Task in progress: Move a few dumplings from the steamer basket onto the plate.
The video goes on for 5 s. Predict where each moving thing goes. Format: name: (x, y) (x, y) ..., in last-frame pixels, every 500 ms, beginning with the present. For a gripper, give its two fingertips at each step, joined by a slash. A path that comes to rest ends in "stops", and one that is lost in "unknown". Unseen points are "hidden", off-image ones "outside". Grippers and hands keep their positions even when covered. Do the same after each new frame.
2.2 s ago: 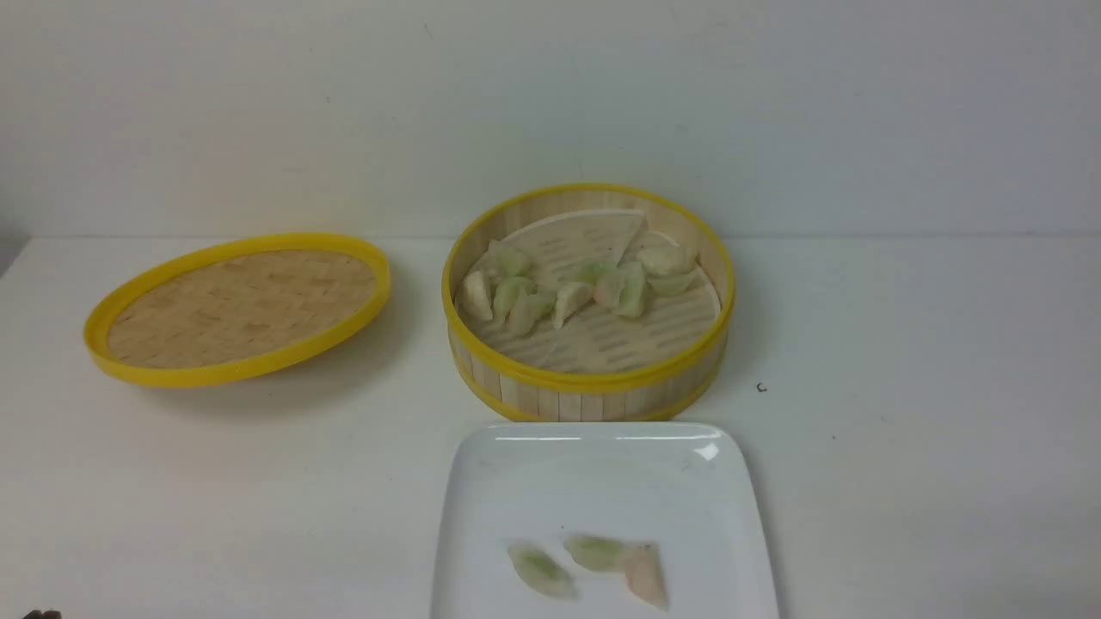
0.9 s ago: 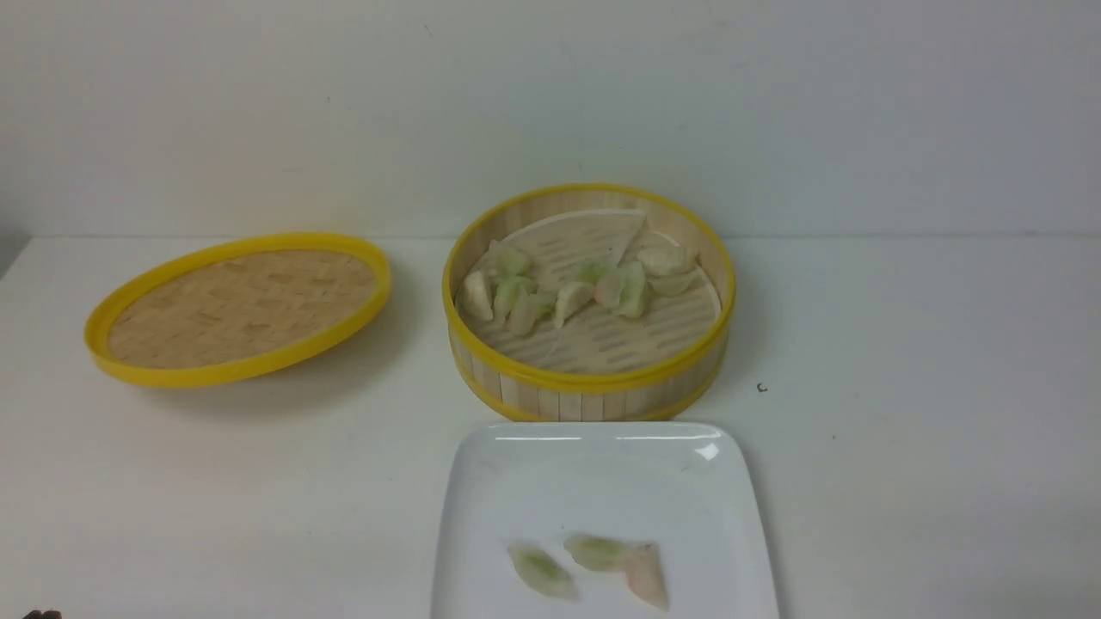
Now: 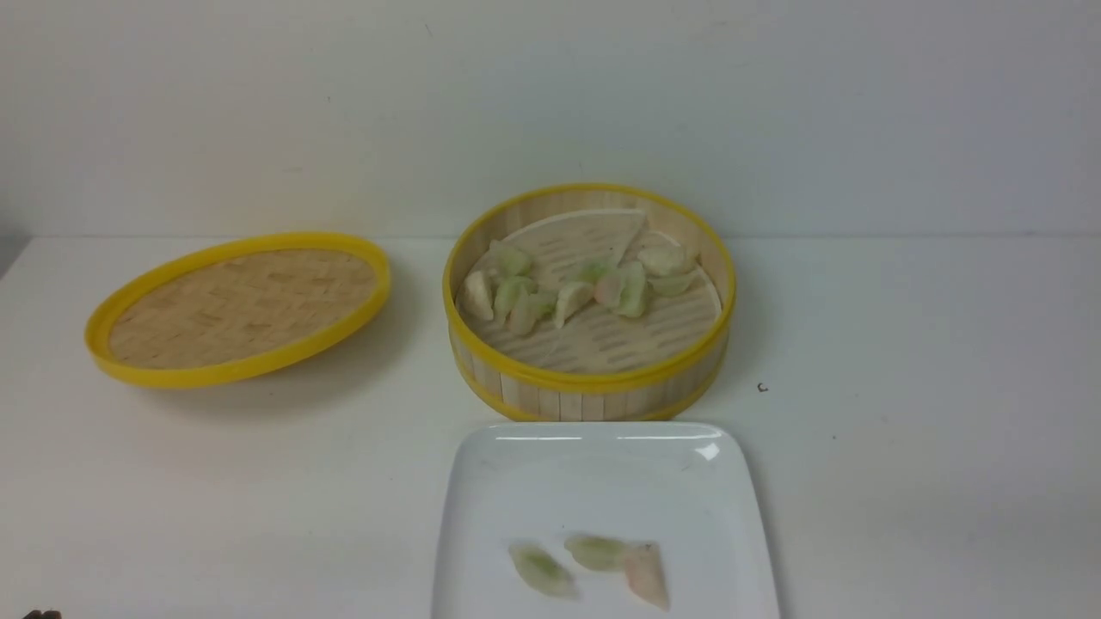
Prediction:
pink dumpling: (523, 311) (523, 311) (523, 311) (523, 311) (523, 311) (523, 311) hidden hidden (518, 373) (509, 493) (504, 536)
green dumpling: (538, 306) (538, 306) (538, 306) (538, 306) (538, 306) hidden hidden hidden hidden hidden (622, 498)
robot's left gripper: outside outside (105, 410)/(106, 410) (369, 356)/(370, 356) (515, 257)/(522, 262) (523, 281)/(561, 305) (524, 293)/(554, 319) (543, 226)/(560, 240) (544, 298)/(565, 308) (561, 478)/(585, 491) (532, 402)/(569, 416)
robot's right gripper: outside outside outside (1091, 465)/(1091, 465) (1085, 481)/(1085, 481) (1084, 467)/(1084, 467) (1085, 465)/(1085, 465) (1085, 474)/(1085, 474) (1086, 499)/(1086, 499) (1078, 492)/(1078, 492) (1046, 368)/(1046, 368)

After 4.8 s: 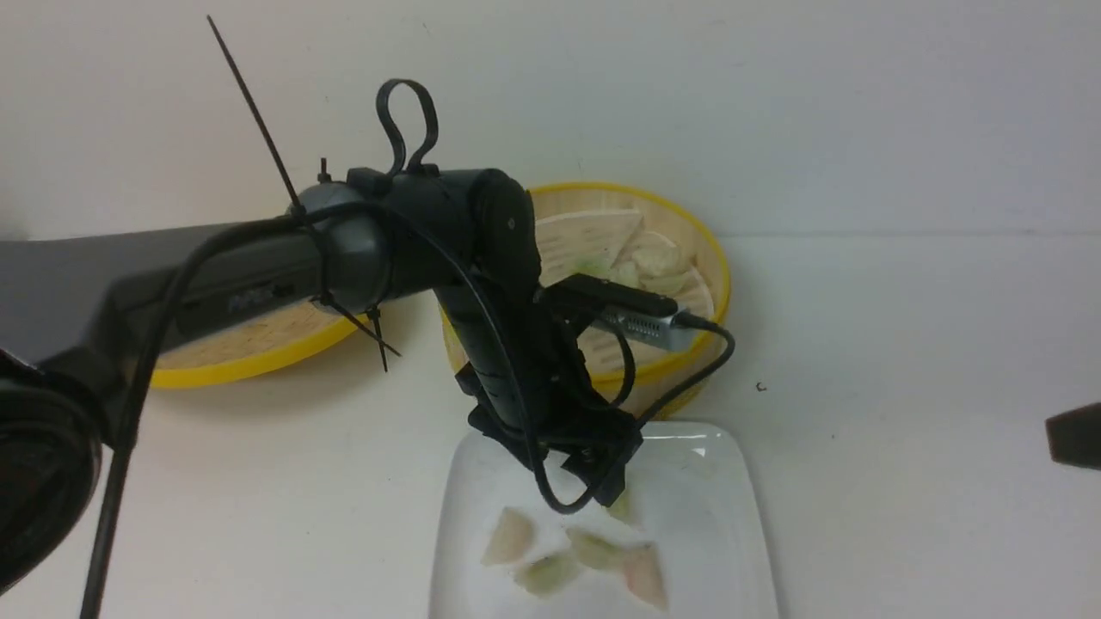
pale green dumpling: (671, 282) (671, 282) (671, 282) (671, 282) hidden hidden hidden (695, 471) (656, 525) stops
robot's left gripper: (546, 462)/(608, 493) (493, 320)/(493, 320) (357, 427)/(358, 428) (261, 488)/(261, 488) (157, 502)/(157, 502) (137, 505)/(138, 506) (140, 499)/(141, 499) (157, 465)/(157, 465) (158, 462)/(158, 462) (199, 348)/(200, 348) (143, 329)/(143, 329)
robot's right gripper: (1065, 441)/(1065, 441) (1012, 346)/(1012, 346) (722, 278)/(731, 274) (650, 280)/(690, 256) (644, 285)/(683, 260) (663, 299)/(679, 289) (677, 220)/(696, 212) (682, 489)/(702, 478) (695, 471)/(744, 447) outside outside

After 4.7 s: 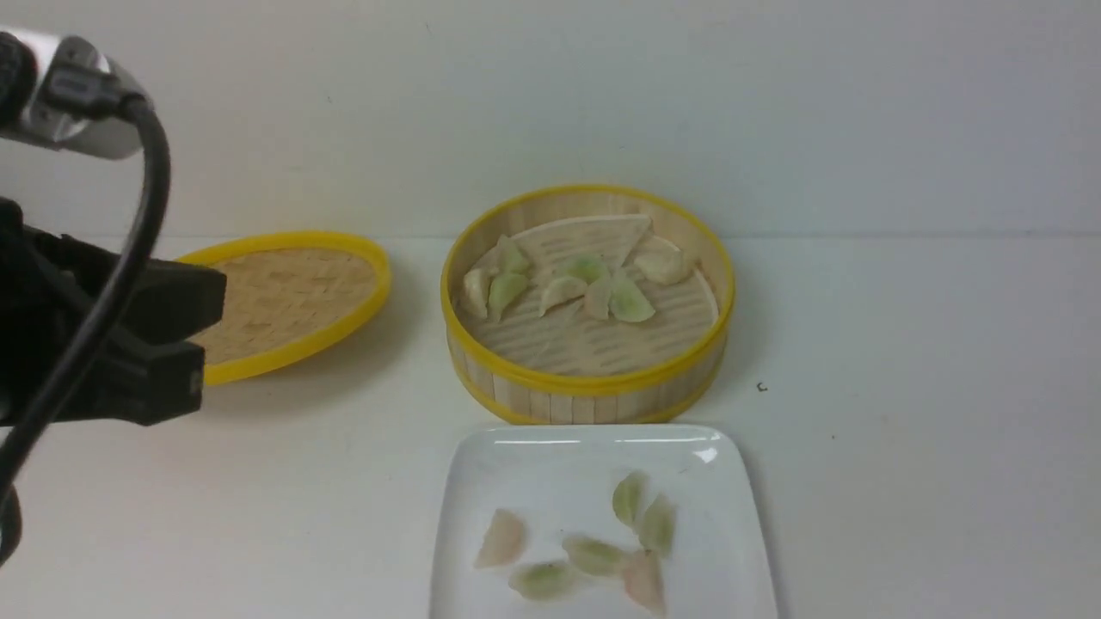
robot's left gripper: (212, 292)/(212, 293) (11, 450)/(11, 450) outside (90, 608)/(90, 608) outside stops

